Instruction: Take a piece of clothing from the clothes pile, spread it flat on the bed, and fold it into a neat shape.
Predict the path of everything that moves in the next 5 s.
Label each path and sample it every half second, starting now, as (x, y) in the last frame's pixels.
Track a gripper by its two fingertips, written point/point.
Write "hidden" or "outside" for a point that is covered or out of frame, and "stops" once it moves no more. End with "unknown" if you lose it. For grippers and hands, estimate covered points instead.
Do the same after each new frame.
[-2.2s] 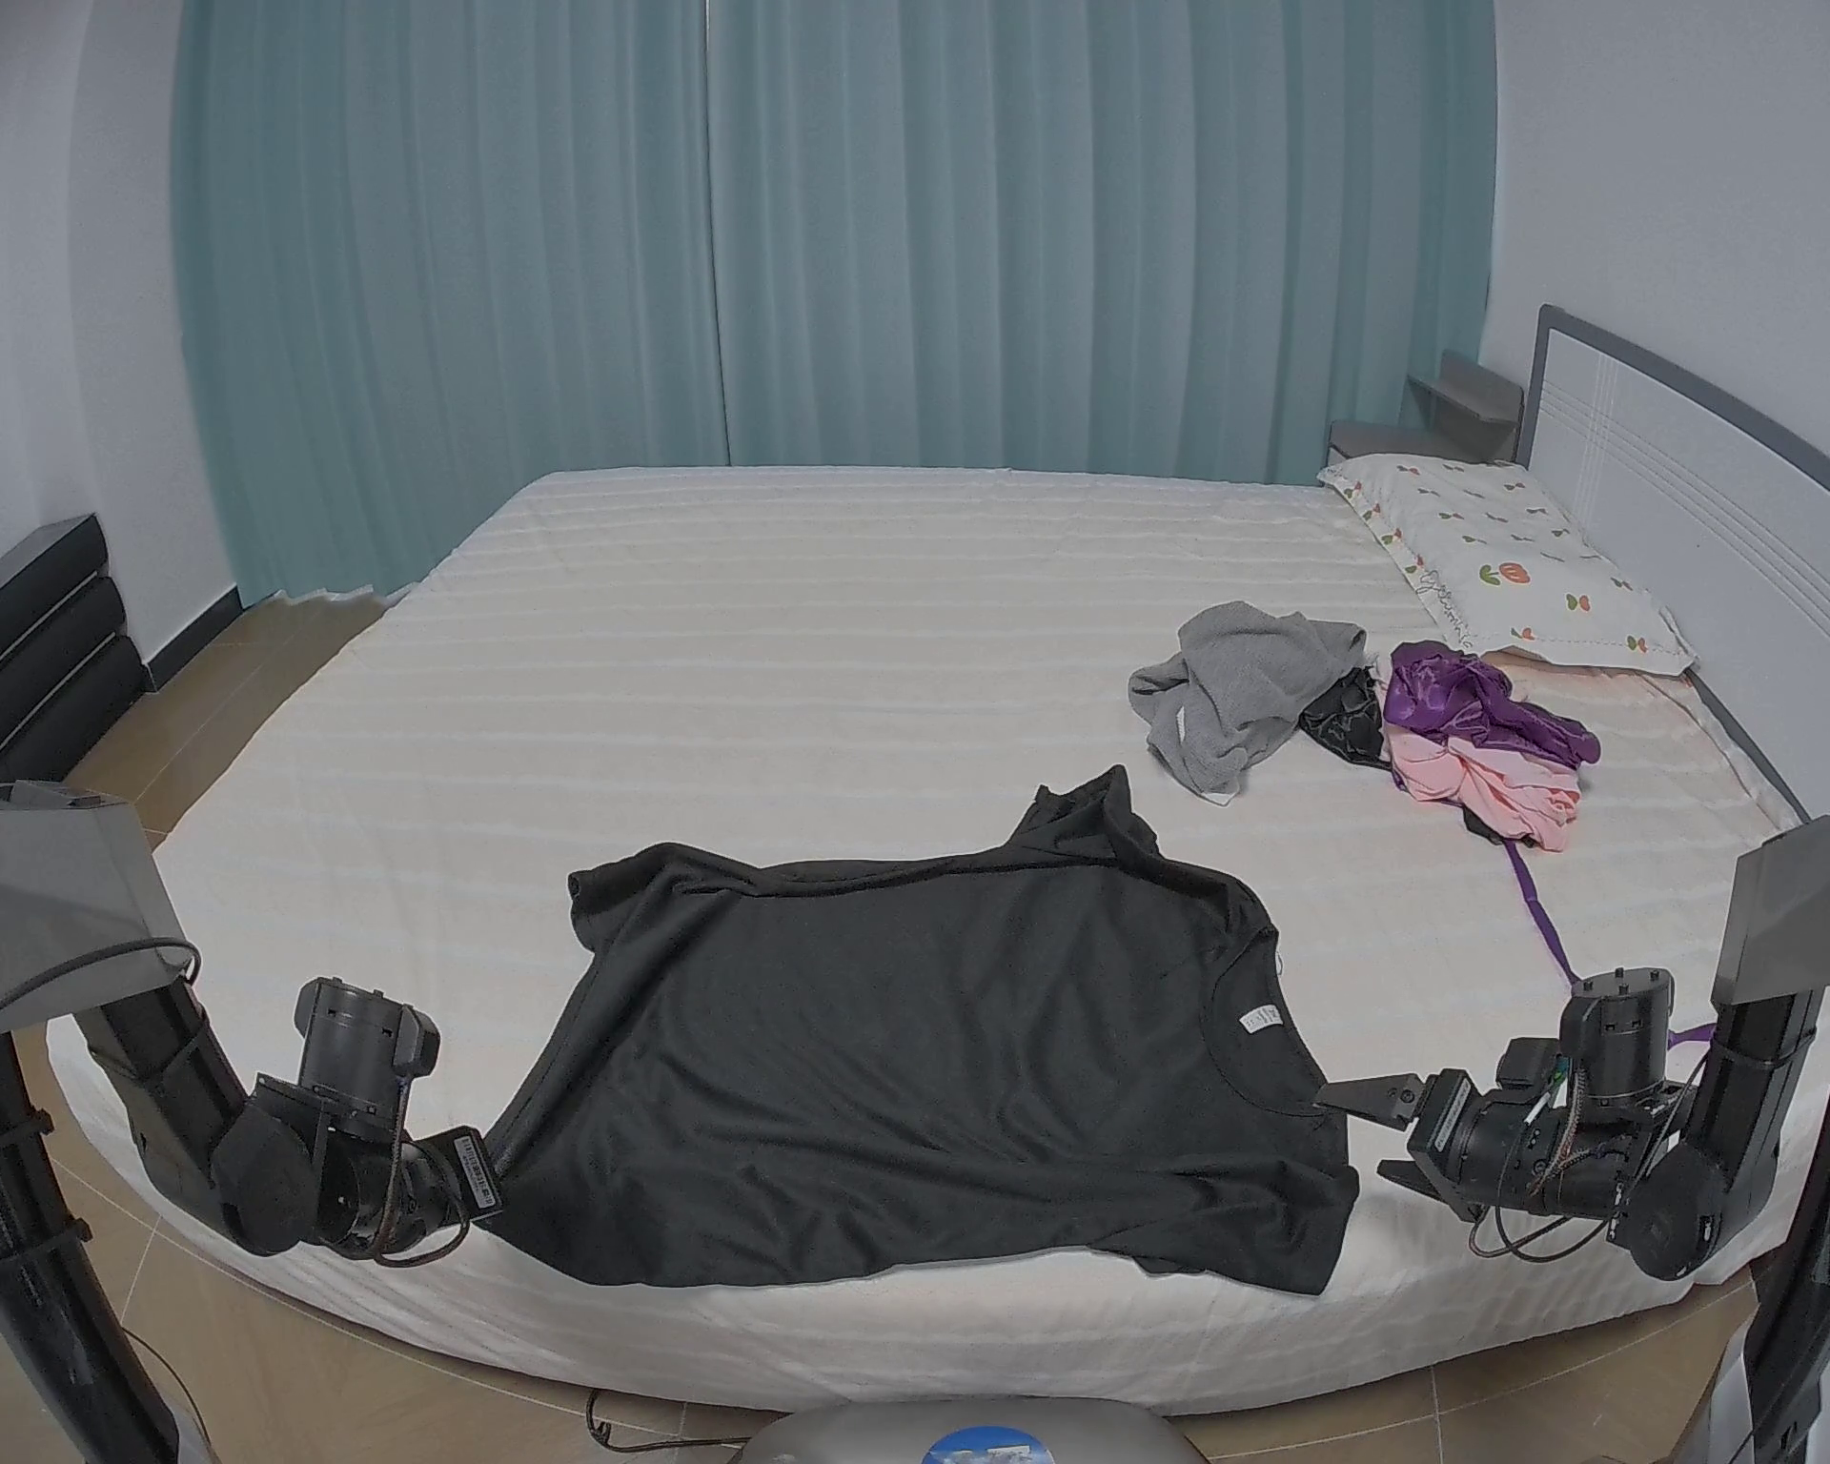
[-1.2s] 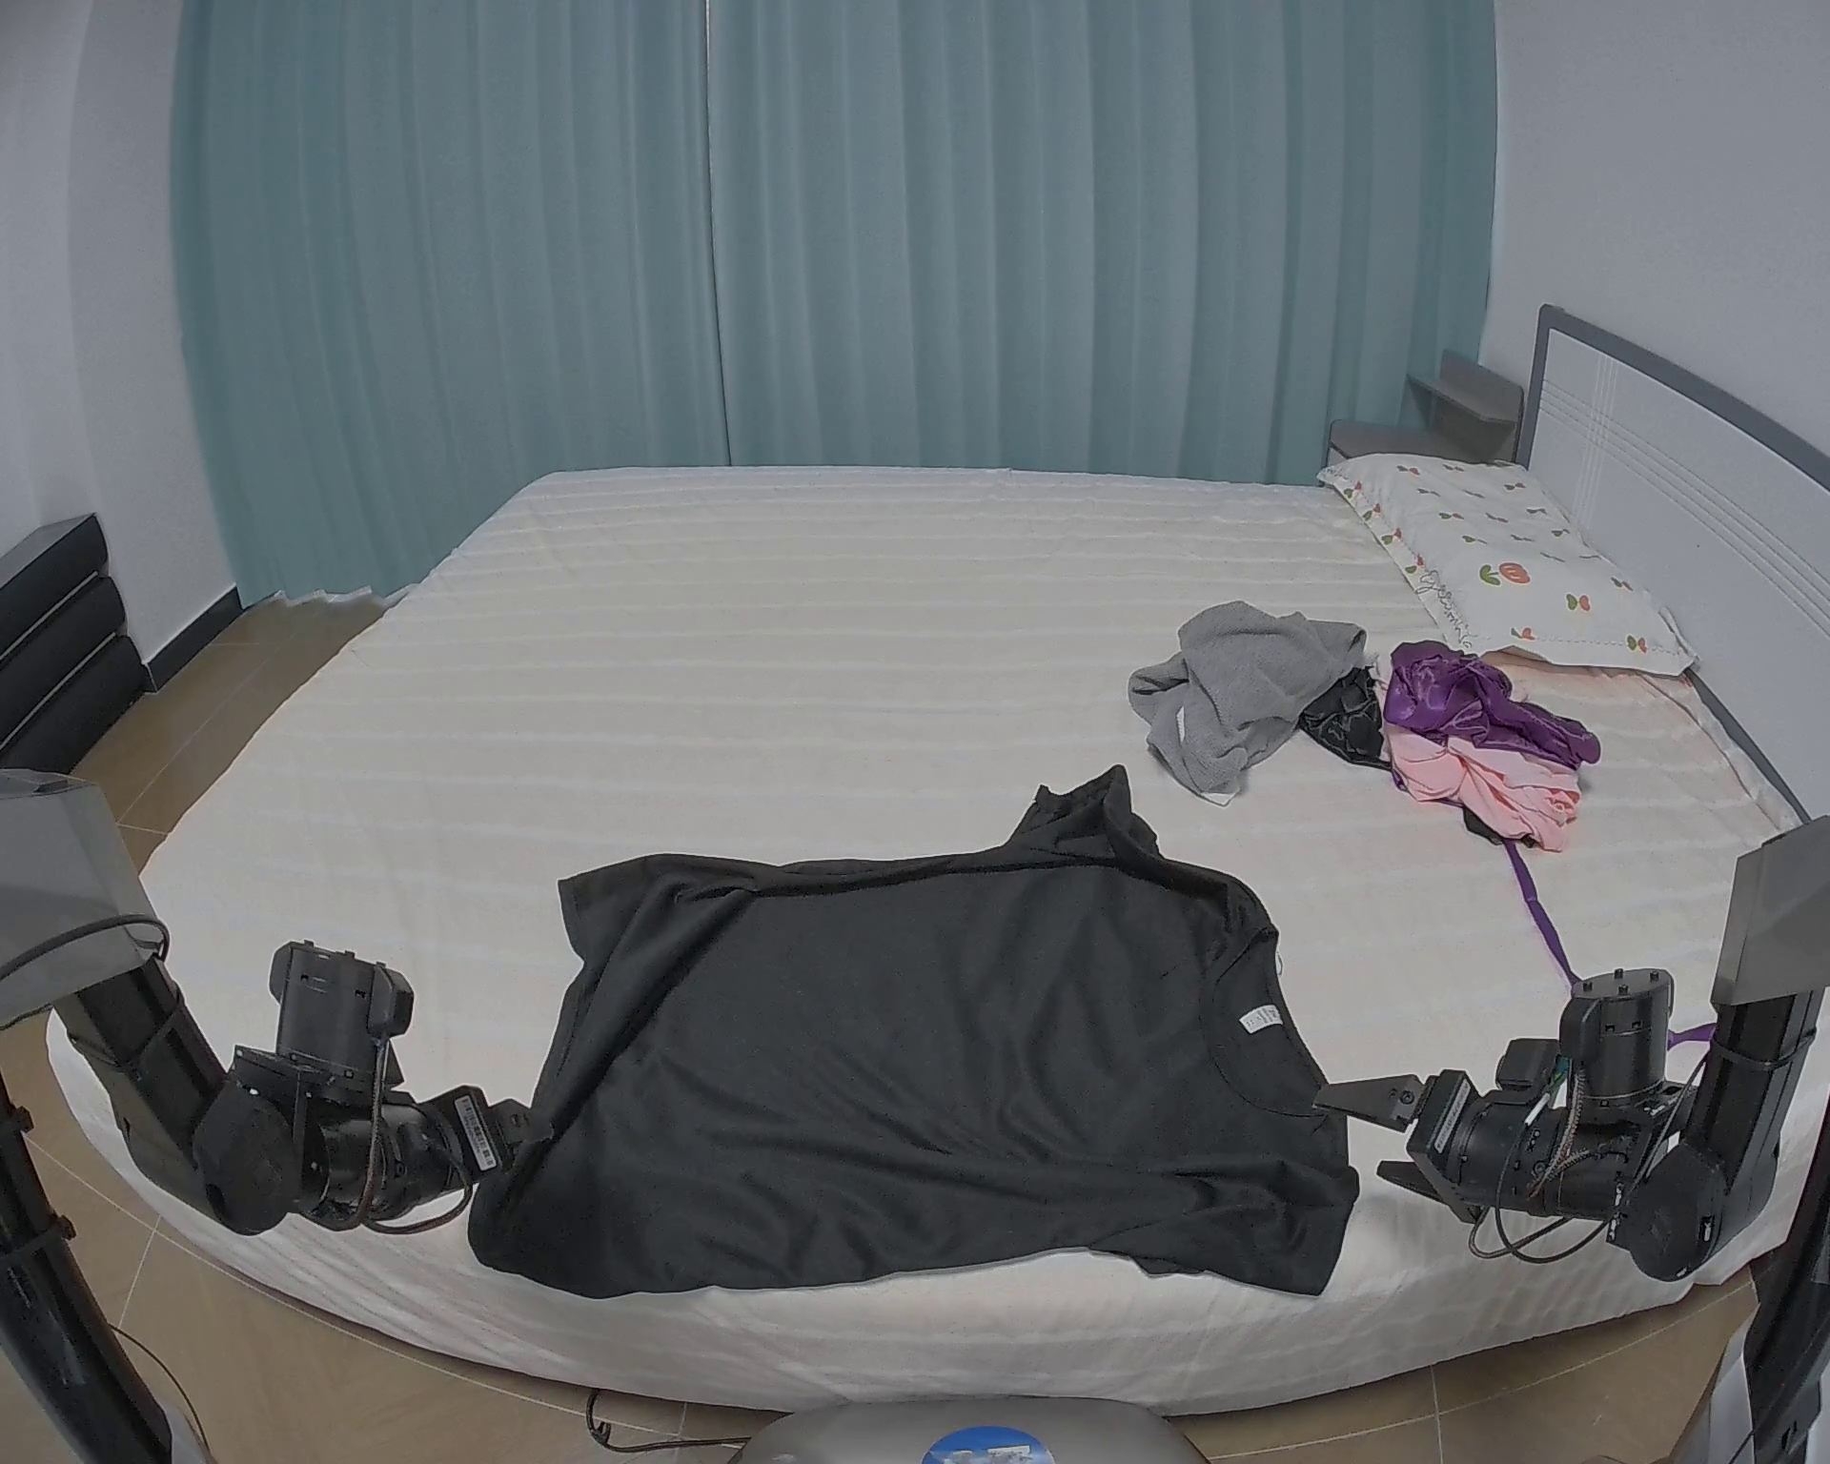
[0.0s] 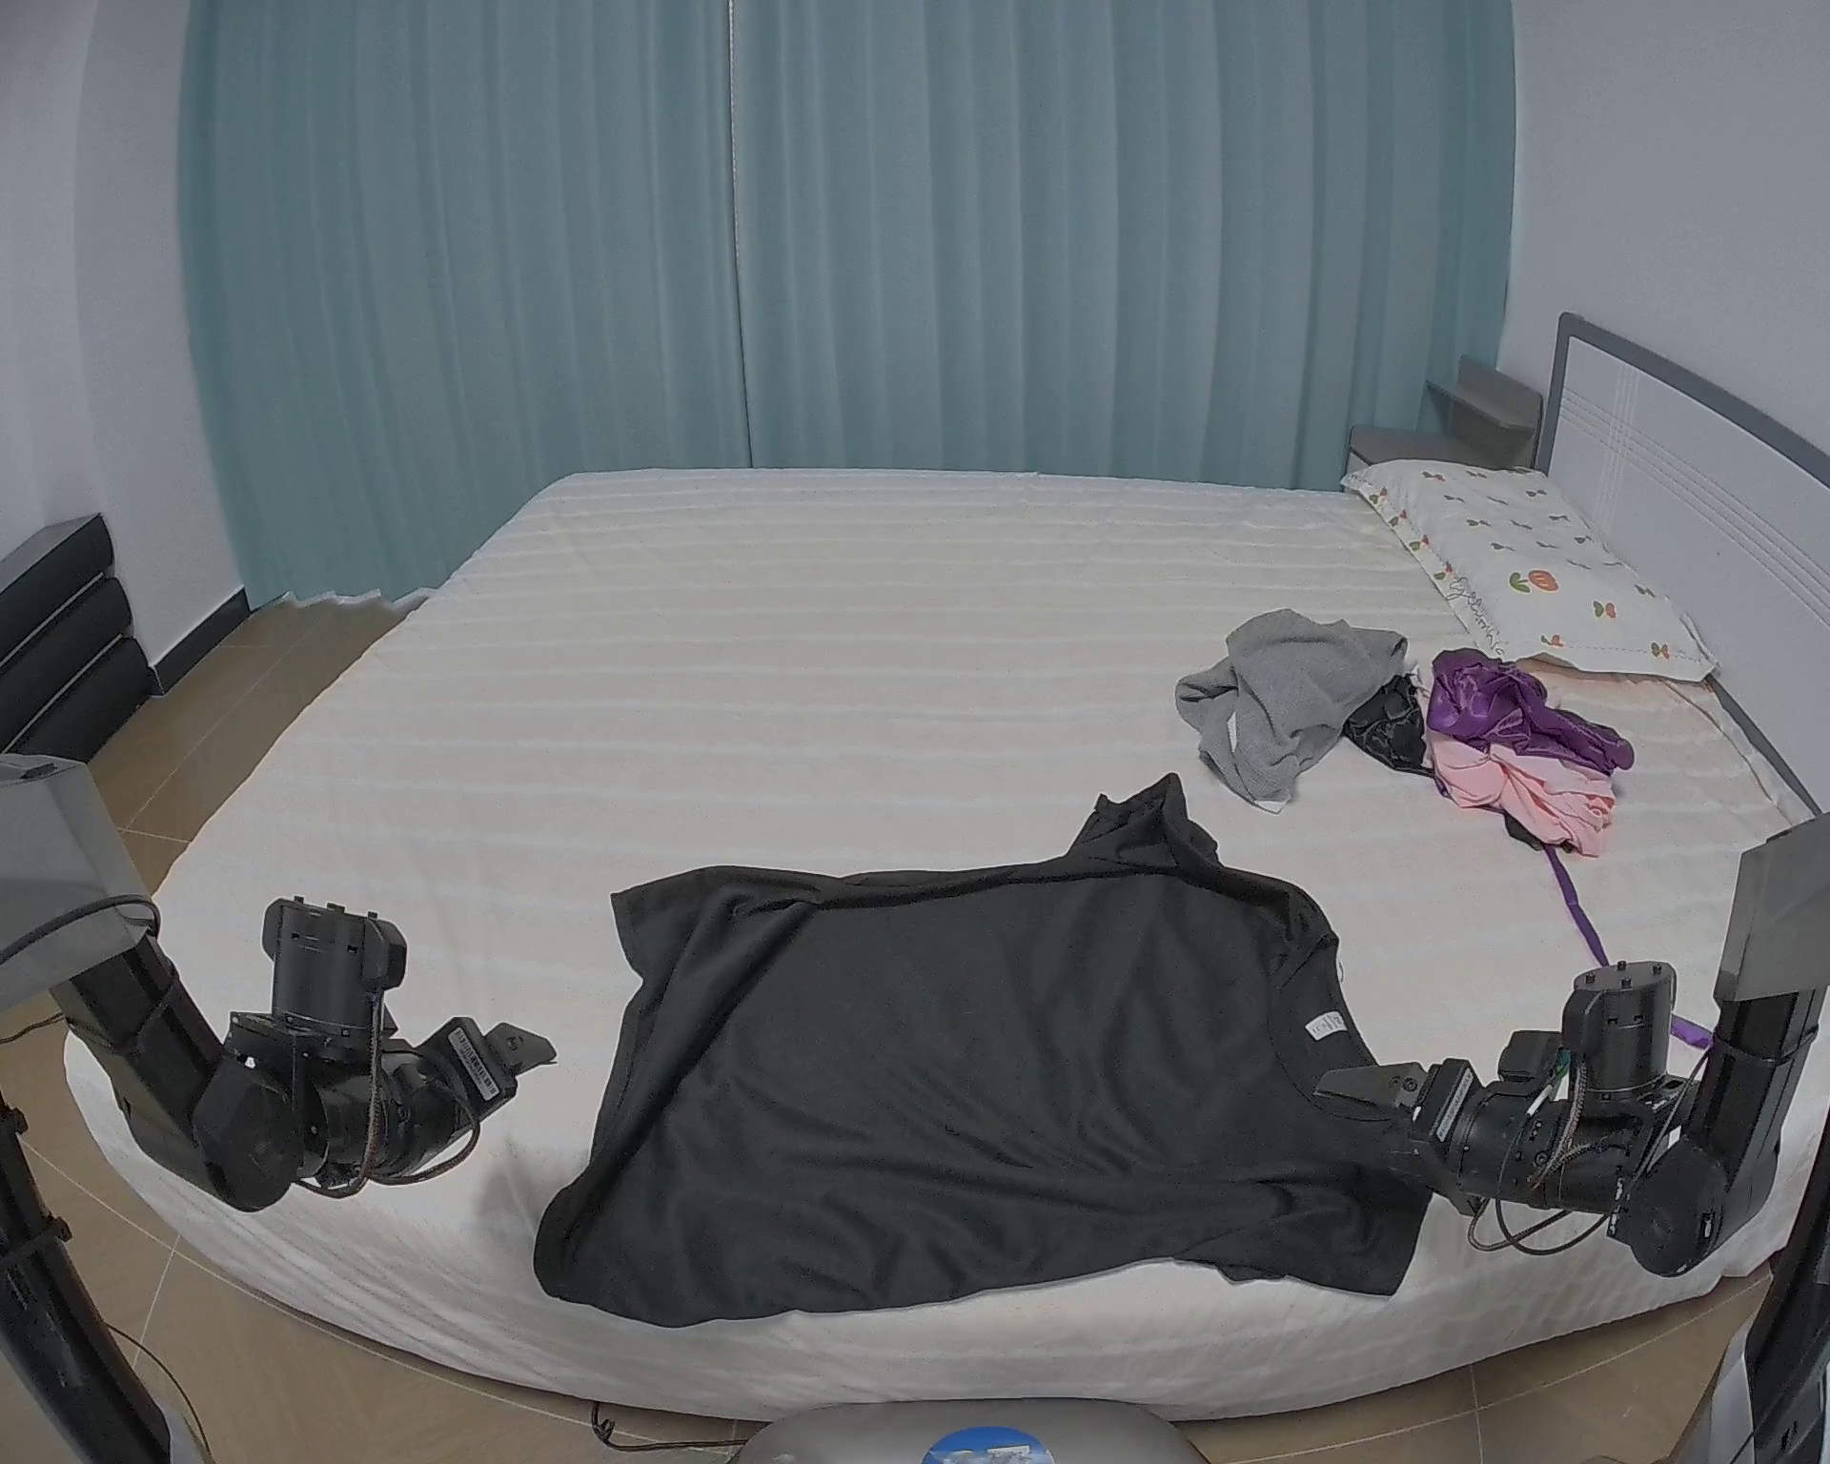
black t-shirt: (992, 1075) (995, 1127) (995, 1129) (995, 1132) (995, 1132) (984, 1118) (978, 1107) (978, 1107) (978, 1112) (978, 1095) (985, 1095)
robot's left gripper: (448, 1128)/(545, 1055) (490, 1115)/(574, 1026) (539, 1016)/(617, 926) (588, 959)/(673, 896) (630, 944)/(642, 935) (612, 854)/(617, 850) (597, 809)/(603, 805) (597, 815)/(602, 811) (599, 834)/(604, 830) (597, 831)/(603, 827) (583, 777)/(588, 773)
robot's right gripper: (1324, 1086)/(1381, 1159) (1322, 1081)/(1379, 1154) (1326, 1073)/(1382, 1148) (1322, 1075)/(1379, 1149) (1314, 1069)/(1371, 1142) (1272, 975)/(1334, 1050) (1242, 888)/(1313, 960) (1211, 854)/(1291, 911) (1183, 894)/(1261, 920) (1272, 844)/(1277, 847) (1295, 760)/(1299, 762)

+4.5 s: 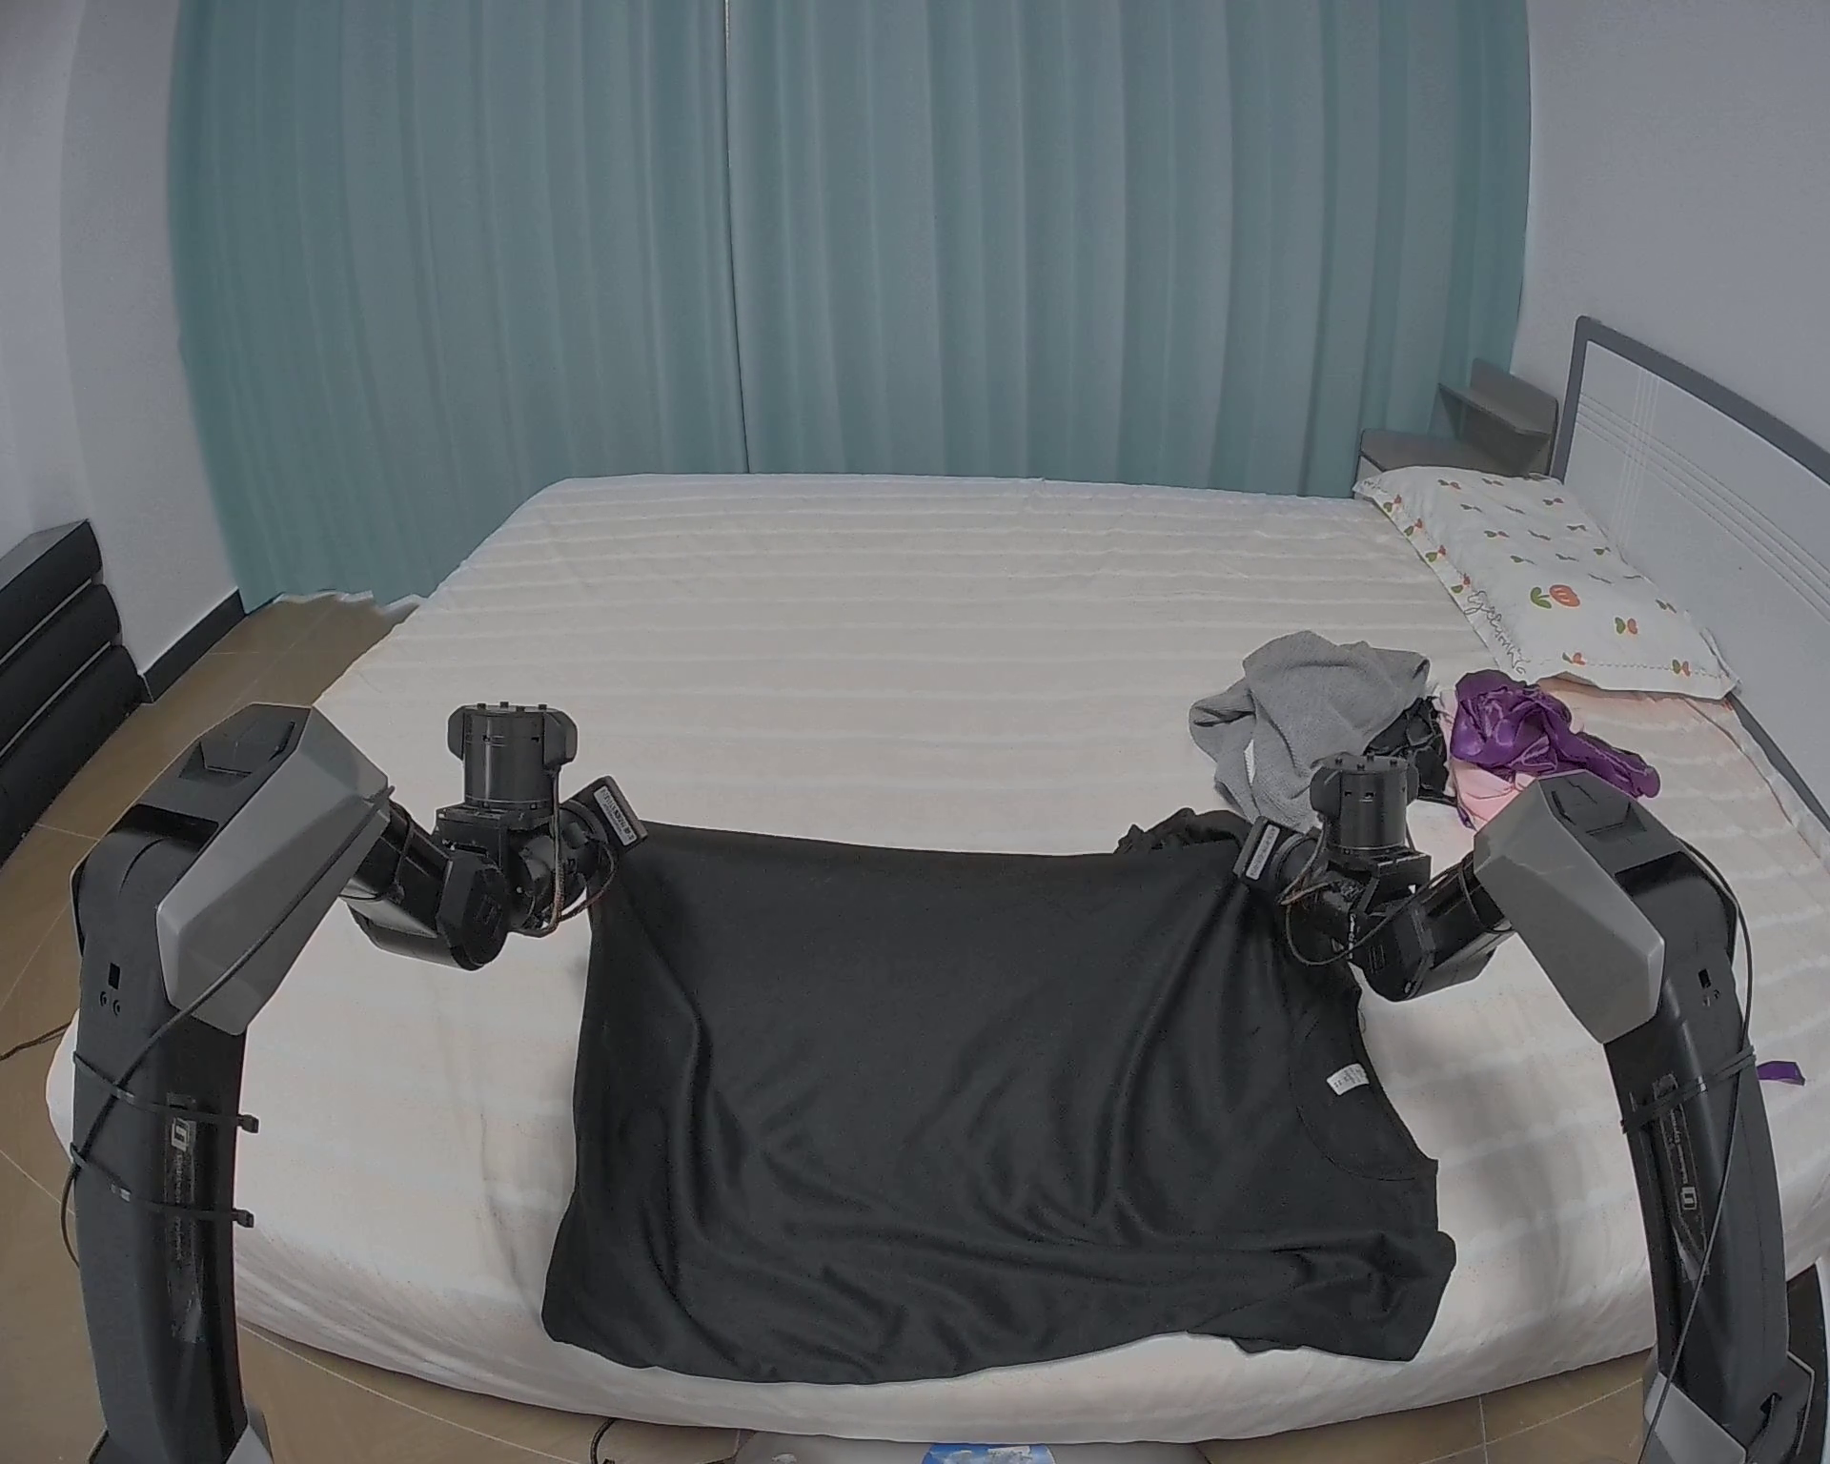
black t-shirt: (978, 1095) (985, 1095) (992, 1095) (995, 1095) (995, 1095) (995, 1095) (993, 1063) (973, 1056) (942, 1063) (936, 1044) (935, 1024)
robot's left gripper: (597, 831)/(603, 827) (583, 777)/(588, 773) (599, 817)/(618, 803) (565, 874)/(651, 814) (529, 982)/(618, 910) (518, 1113)/(606, 1027) (530, 1177)/(611, 1081) (558, 1198)/(640, 1101) (535, 1227)/(623, 1136) (532, 1229)/(619, 1138) (500, 1246)/(589, 1164)
robot's right gripper: (1272, 844)/(1277, 847) (1295, 760)/(1299, 762) (1284, 792)/(1300, 801) (1265, 803)/(1340, 854) (1322, 900)/(1392, 970) (1383, 1004)/(1434, 1085) (1383, 1060)/(1434, 1142) (1381, 1064)/(1432, 1148) (1374, 1082)/(1427, 1164) (1363, 1098)/(1418, 1178) (1361, 1104)/(1416, 1184)

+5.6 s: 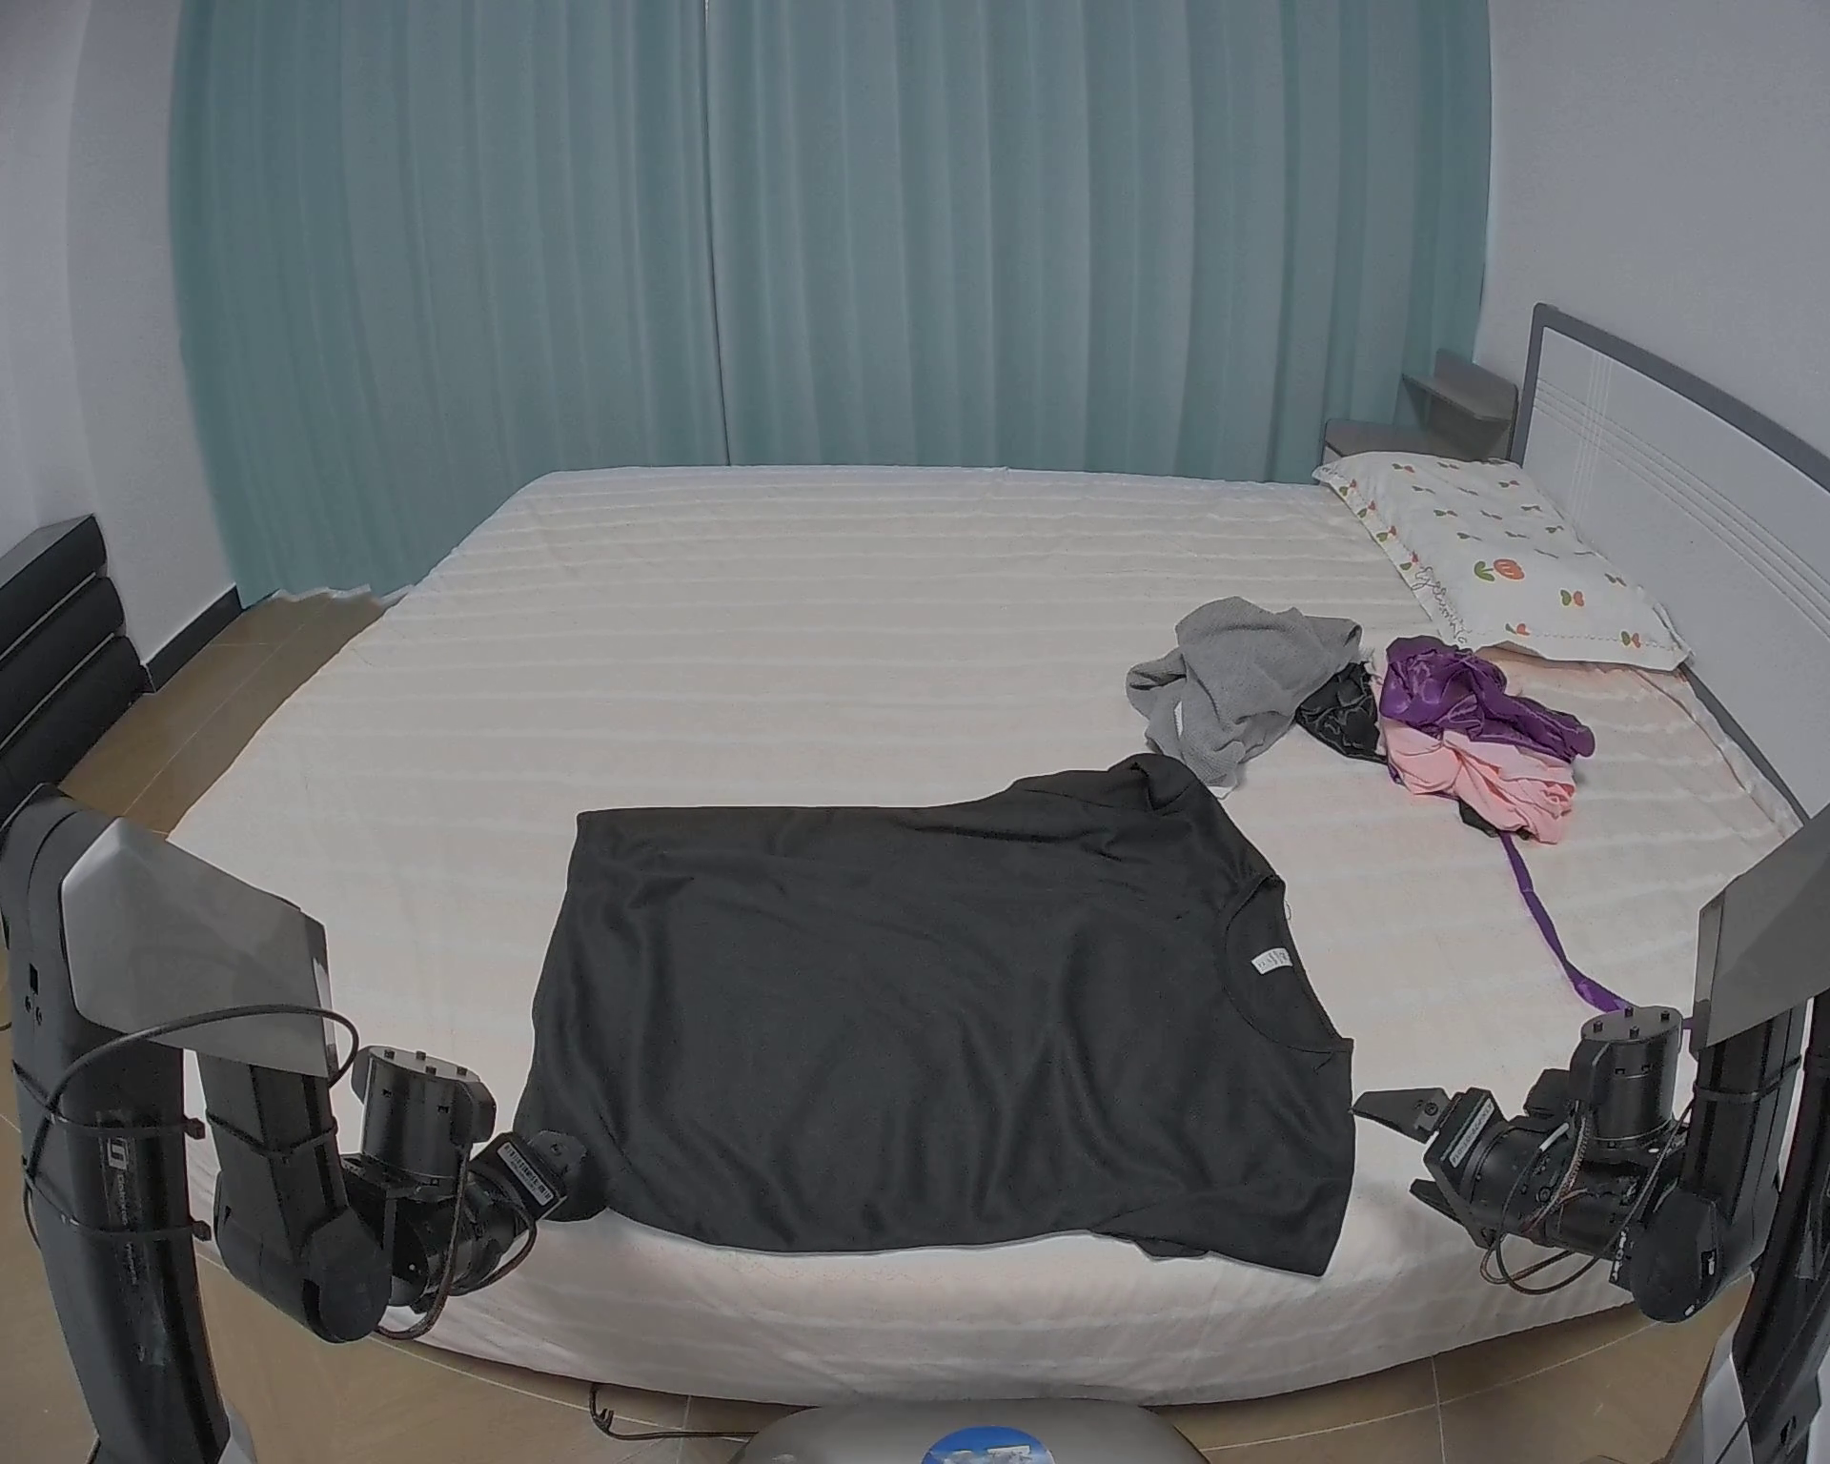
robot's left gripper: (485, 1225)/(572, 1150) (519, 1182)/(523, 1178) (482, 1195)/(488, 1191) (499, 1201)/(504, 1197) (477, 1209)/(570, 1155) (522, 1196)/(527, 1193) (478, 1217)/(483, 1214) (469, 1217)/(475, 1215) (474, 1224)/(481, 1221) (478, 1196)/(484, 1193) (476, 1161)/(481, 1158)
robot's right gripper: (1361, 1106)/(1417, 1186) (1362, 1105)/(1417, 1185) (1364, 1105)/(1419, 1185) (1363, 1105)/(1418, 1186) (1360, 1114)/(1416, 1194) (1360, 1115)/(1416, 1195) (1360, 1116)/(1416, 1195) (1342, 1127)/(1405, 1198) (1298, 1095)/(1367, 1152) (1325, 1073)/(1329, 1076) (1315, 967)/(1318, 971)

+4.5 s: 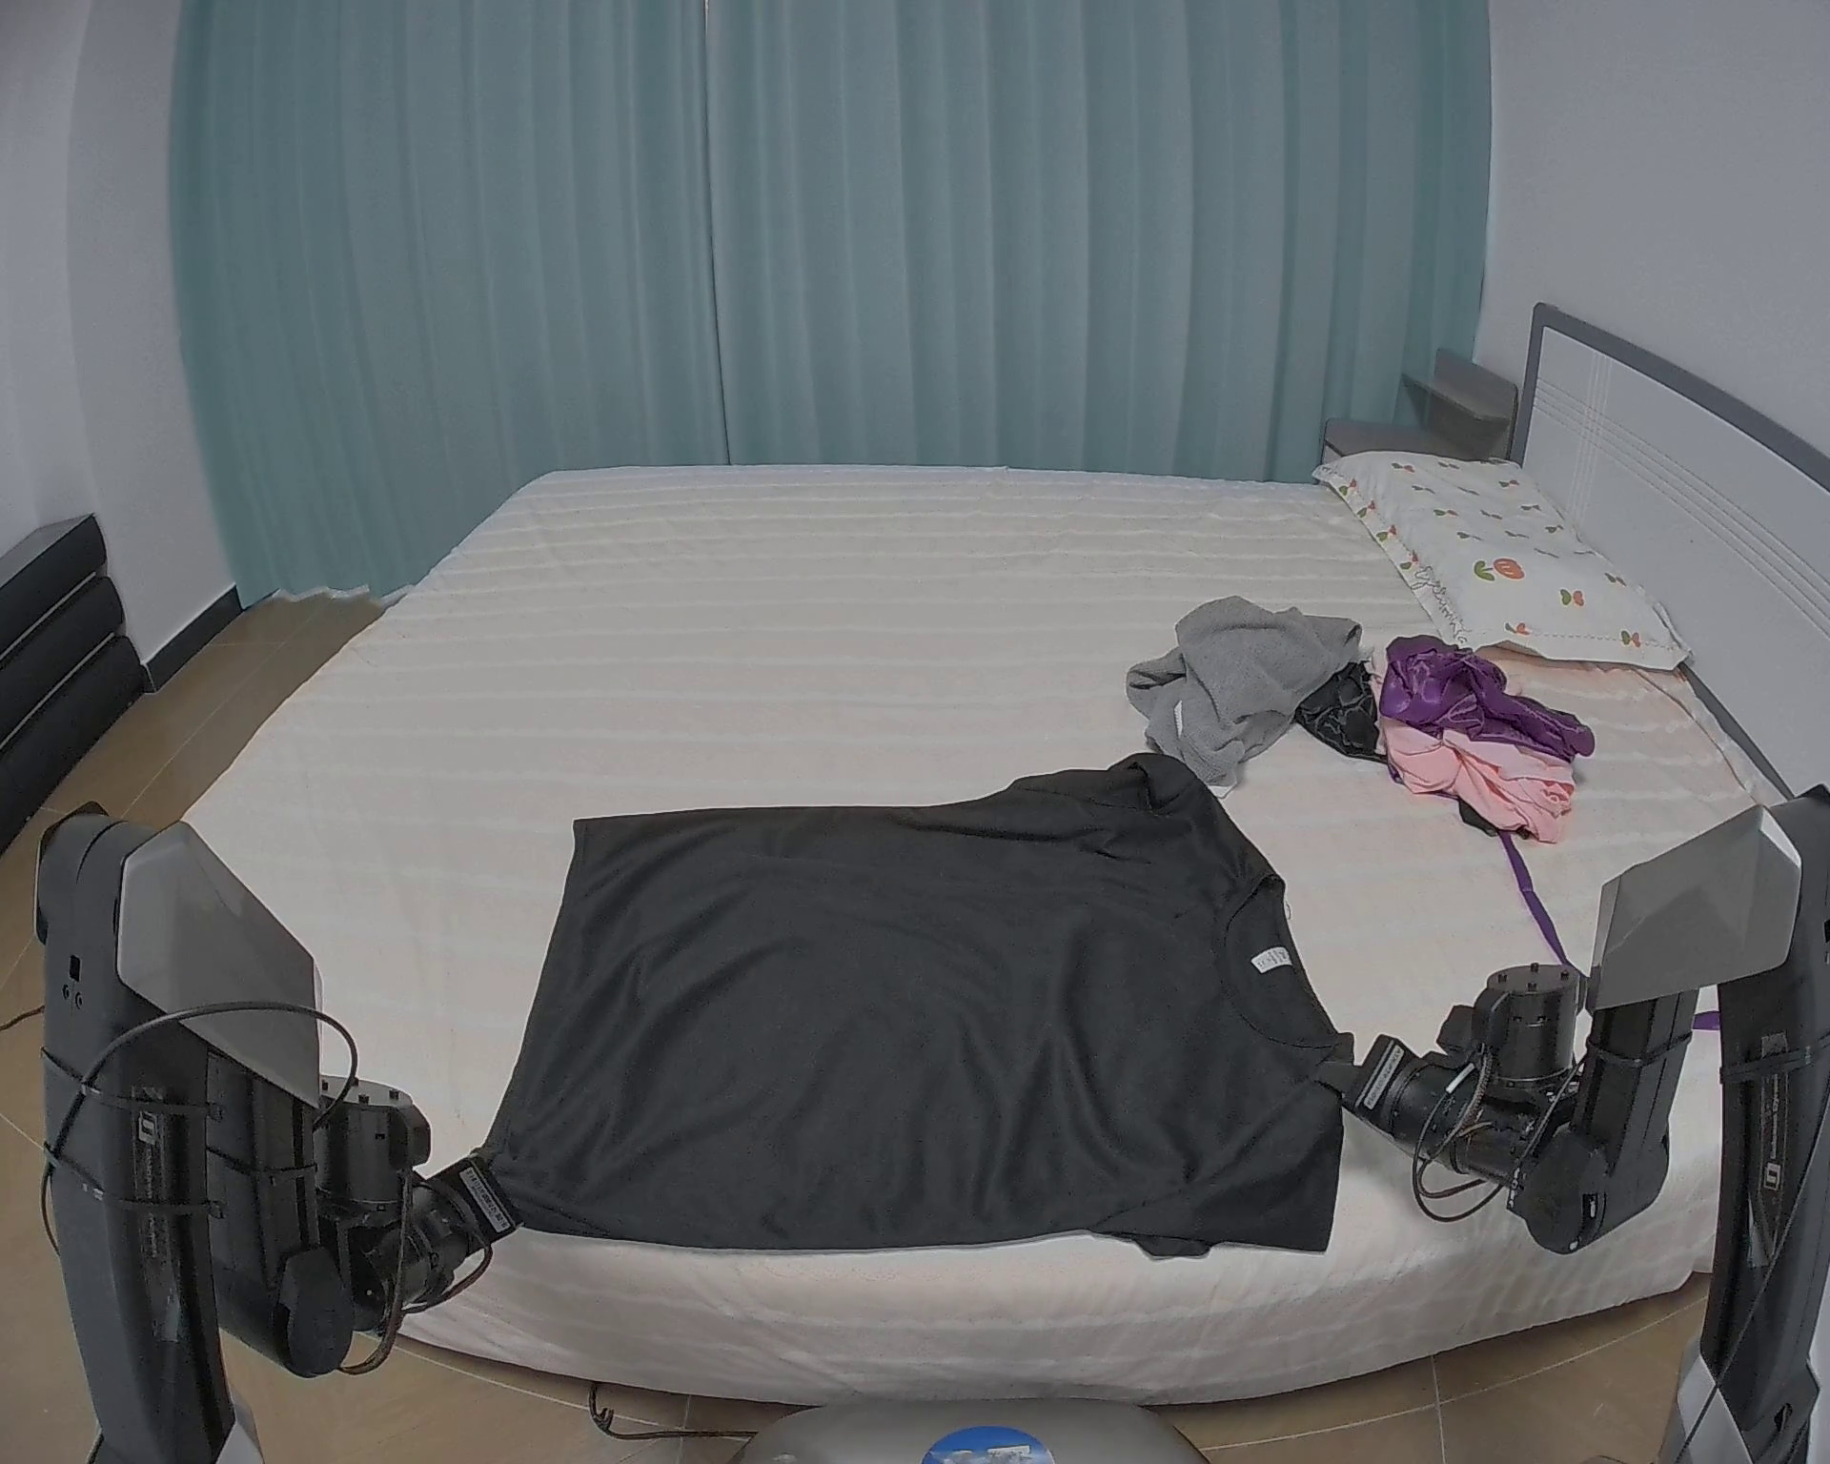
robot's left gripper: (478, 1196)/(484, 1193) (476, 1161)/(481, 1158) (483, 1167)/(488, 1164) (483, 1168)/(488, 1164) (481, 1173)/(486, 1169) (481, 1172)/(486, 1168) (481, 1171)/(487, 1167) (475, 1181)/(480, 1177) (467, 1209)/(473, 1206) (454, 1233)/(501, 1213) (428, 1209)/(518, 1149)
robot's right gripper: (1325, 1073)/(1329, 1076) (1315, 967)/(1318, 971) (1276, 931)/(1298, 947) (1263, 972)/(1338, 1018) (1218, 1101)/(1299, 1127) (1192, 1109)/(1283, 1132) (1252, 1134)/(1262, 1136) (1320, 1214)/(1325, 1215) (1343, 1295)/(1348, 1295) (1290, 1289)/(1351, 1289) (1286, 1179)/(1369, 1199)

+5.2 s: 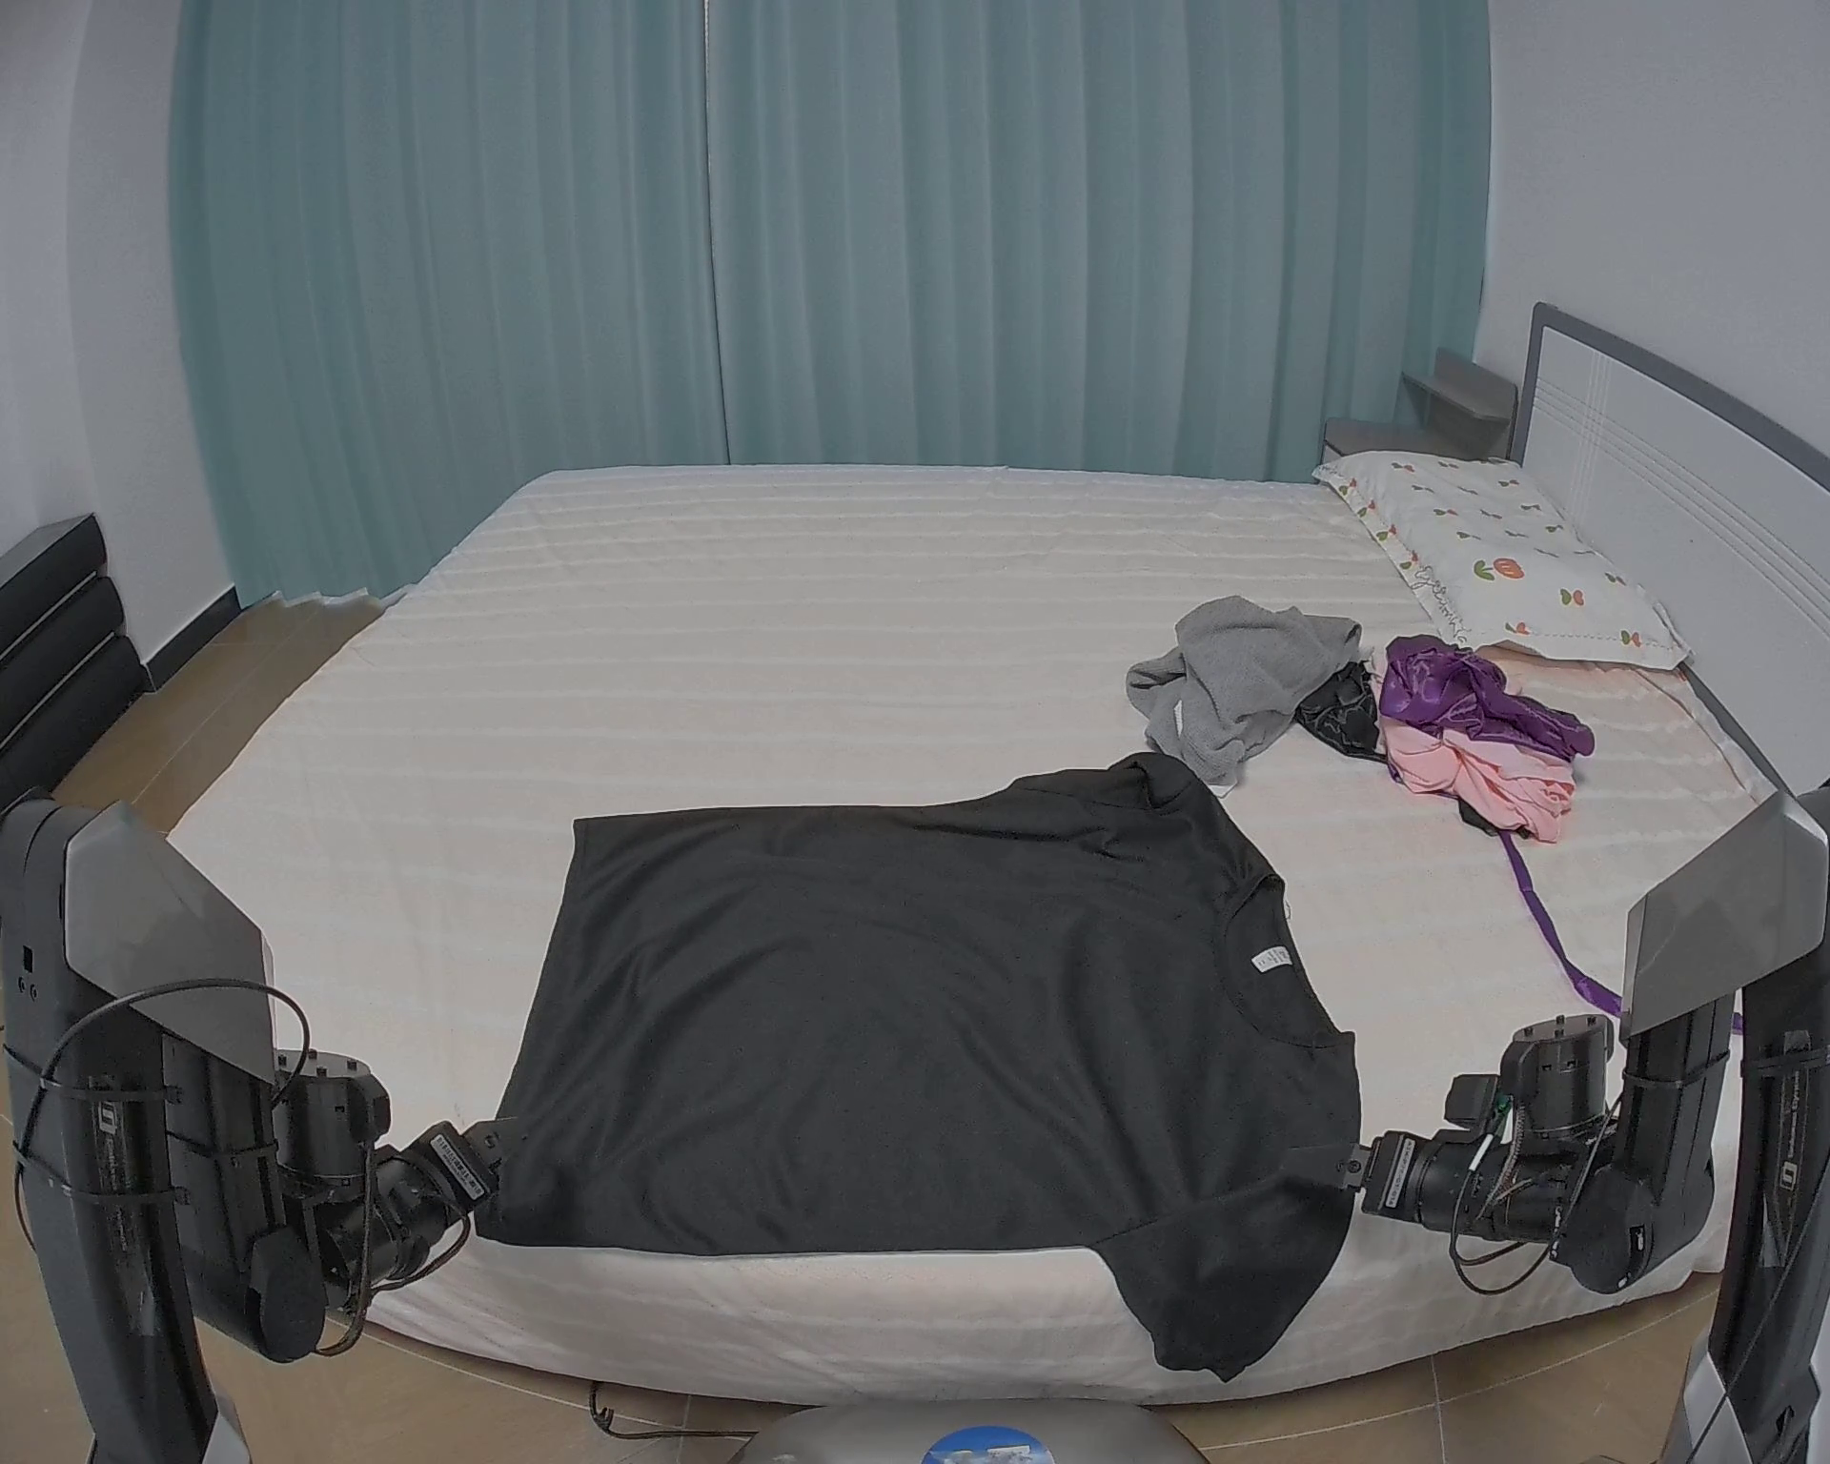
black t-shirt: (935, 1029) (937, 1031) (940, 1036) (938, 1038) (942, 1038) (966, 1059) (995, 1086) (1024, 1112) (1015, 1115) (989, 1121) (989, 1121)
robot's left gripper: (431, 1196)/(515, 1130) (430, 1191)/(514, 1124) (431, 1188)/(516, 1122) (434, 1184)/(519, 1118) (428, 1179)/(505, 1104) (429, 1180)/(505, 1105) (463, 1185)/(541, 1109) (482, 1199)/(564, 1125) (485, 1209)/(568, 1135) (484, 1188)/(562, 1107) (498, 1121)/(573, 1039)
robot's right gripper: (1287, 1158)/(1369, 1182) (1346, 1189)/(1350, 1191) (1375, 1210)/(1379, 1212) (1354, 1210)/(1406, 1229) (1364, 1121)/(1427, 1172) (1372, 1087)/(1432, 1142) (1376, 1067)/(1432, 1127) (1371, 1072)/(1427, 1132) stops

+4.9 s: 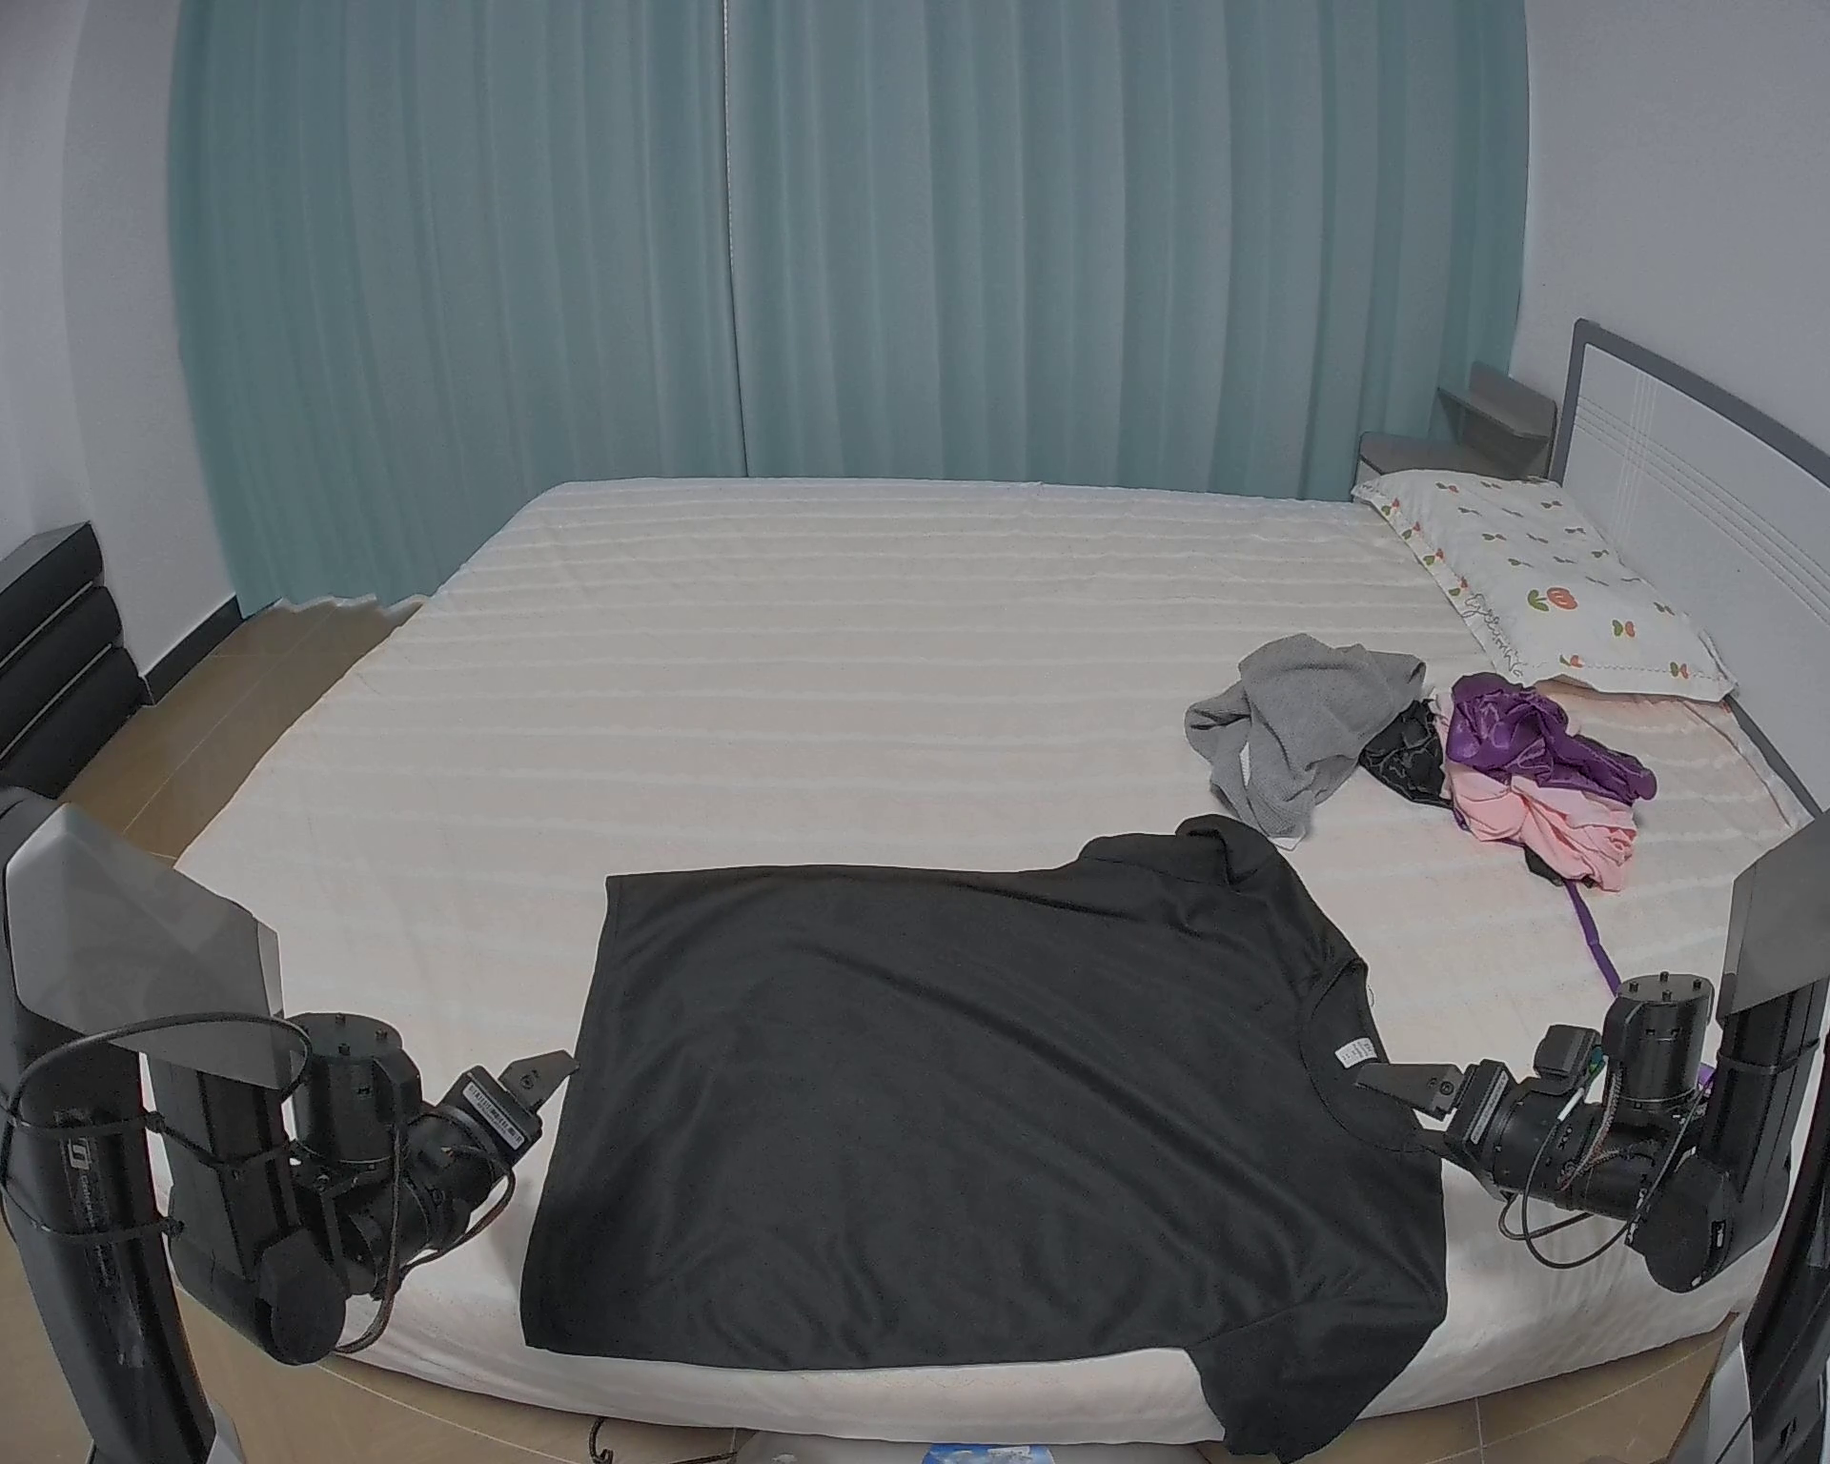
black t-shirt: (989, 1121) (989, 1121) (989, 1121) (989, 1121) (989, 1121) (988, 1119) (987, 1112) (987, 1109) (987, 1109) (989, 1089) (992, 1046)
robot's left gripper: (492, 1145)/(566, 1061) (542, 1036)/(623, 956) (608, 901)/(685, 822) (579, 905)/(649, 830) (605, 909)/(648, 868) (613, 866)/(618, 862) (606, 840)/(611, 837) (605, 829)/(610, 826) (603, 830)/(608, 826) (594, 804)/(598, 799) (587, 789)/(592, 785)
robot's right gripper: (1364, 1077)/(1421, 1136) (1359, 1081)/(1416, 1141) (1349, 1095)/(1408, 1154) (1347, 1096)/(1406, 1155) (1336, 1091)/(1398, 1147) (1291, 993)/(1356, 1048) (1259, 870)/(1334, 922) (1252, 859)/(1327, 899) (1269, 876)/(1279, 881) (1298, 798)/(1303, 800) (1321, 715)/(1325, 718)

